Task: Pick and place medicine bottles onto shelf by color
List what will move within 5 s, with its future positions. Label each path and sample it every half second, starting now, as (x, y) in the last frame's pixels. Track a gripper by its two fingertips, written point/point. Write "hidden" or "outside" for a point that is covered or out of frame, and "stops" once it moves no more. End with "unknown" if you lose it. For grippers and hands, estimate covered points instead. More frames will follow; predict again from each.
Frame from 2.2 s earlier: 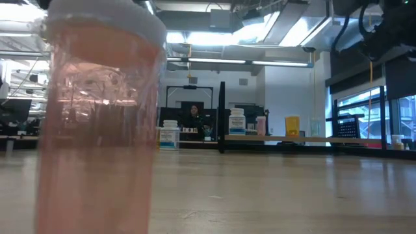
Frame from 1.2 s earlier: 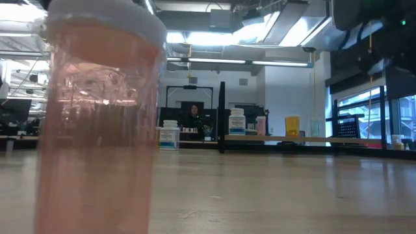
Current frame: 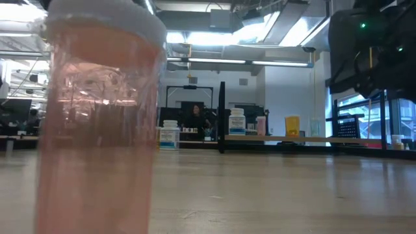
pink pill bottle with white cap: hidden hidden hidden hidden (380, 108) (326, 86) (298, 99) (275, 112) (266, 117) (268, 120) (269, 124)
robot's left gripper: (96, 60)/(101, 43) (96, 60)/(101, 44) (96, 60)/(101, 44) (97, 60)/(101, 44) (98, 60)/(103, 44) (108, 56)/(116, 39) (131, 47)/(140, 34) (142, 53)/(153, 44) stops
robot's right gripper: outside outside outside outside (376, 103)/(380, 107) (322, 75)/(324, 80) (295, 92)/(297, 94) (271, 108)/(273, 109) (267, 113)/(269, 113) (268, 117)/(270, 117) (269, 120)/(271, 120)

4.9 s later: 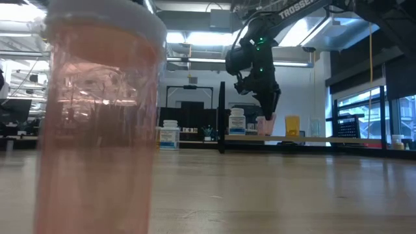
robot's right gripper: (269, 120)/(271, 120) (266, 120)/(268, 120) (266, 120)/(268, 120) (266, 120)/(268, 120) (265, 120)/(268, 120) (256, 109)/(259, 109) (254, 85)/(257, 85) (257, 47)/(261, 51) (267, 5)/(268, 13) outside/(279, 7) (294, 46)/(294, 55)

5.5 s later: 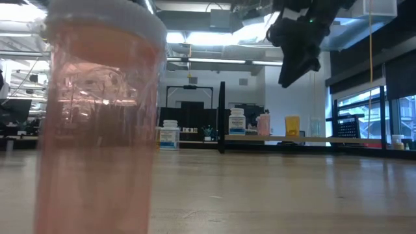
robot's left gripper: (142, 53)/(150, 43) (142, 53)/(150, 43) (142, 53)/(150, 43) (142, 53)/(150, 43) (142, 53)/(150, 43) (142, 53)/(150, 43) (142, 53)/(150, 43) (142, 53)/(150, 43) (134, 29)/(136, 20) (69, 42)/(68, 30) (73, 39)/(74, 23)
robot's right gripper: (280, 85)/(283, 88) (273, 101)/(273, 101) (271, 124)/(271, 124) (264, 130)/(264, 130) (264, 130)/(264, 130) (265, 130)/(265, 130) (269, 125)/(269, 125) (278, 45)/(278, 45) outside outside outside

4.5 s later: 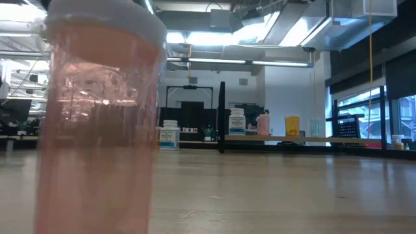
robot's left gripper: (69, 42)/(68, 30) (73, 39)/(74, 23) (72, 37)/(73, 19) (79, 39)/(80, 24) (91, 42)/(82, 33) (100, 41)/(95, 36) (118, 58)/(114, 52) (152, 72)/(150, 68) (152, 107)/(151, 105) (152, 110)/(152, 108) (156, 121)/(157, 121)
robot's right gripper: outside outside outside outside/(285, 2) outside/(283, 4) outside/(283, 3) outside/(283, 3) outside/(283, 3) outside/(280, 0) outside/(272, 5) outside/(273, 7)

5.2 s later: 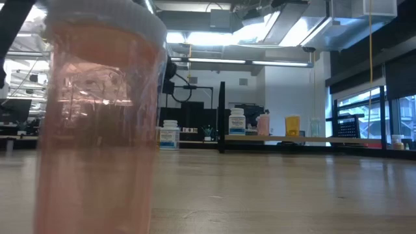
amber pill bottle with white cap: (153, 138) (153, 138) (153, 138) (153, 138) (153, 138) (153, 138) (152, 138) hidden hidden hidden (191, 116)
robot's left gripper: (156, 126)/(156, 126) (155, 128)/(156, 129) (153, 133)/(154, 134) (153, 134)/(153, 135) (152, 133)/(151, 136) (154, 133)/(153, 136) (150, 134)/(150, 136) (142, 119)/(142, 119) (141, 89)/(143, 88) (151, 76)/(153, 70) (189, 95)/(189, 89)

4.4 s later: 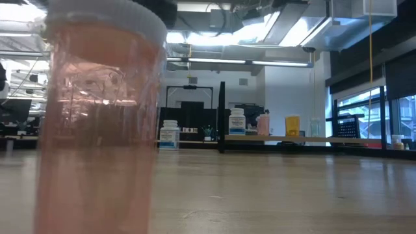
amber pill bottle with white cap: hidden hidden (189, 119) (187, 124) (187, 124) (186, 124) (178, 126) (171, 132) (171, 136) stops
robot's left gripper: (148, 77)/(150, 72) (187, 91)/(188, 85) (187, 123)/(186, 122) (187, 123)/(186, 122) (187, 123)/(186, 121) (187, 123)/(186, 121) (176, 126)/(175, 124) (169, 130)/(169, 130) (171, 135)/(172, 134) (171, 134)/(172, 134) (170, 127)/(170, 125)

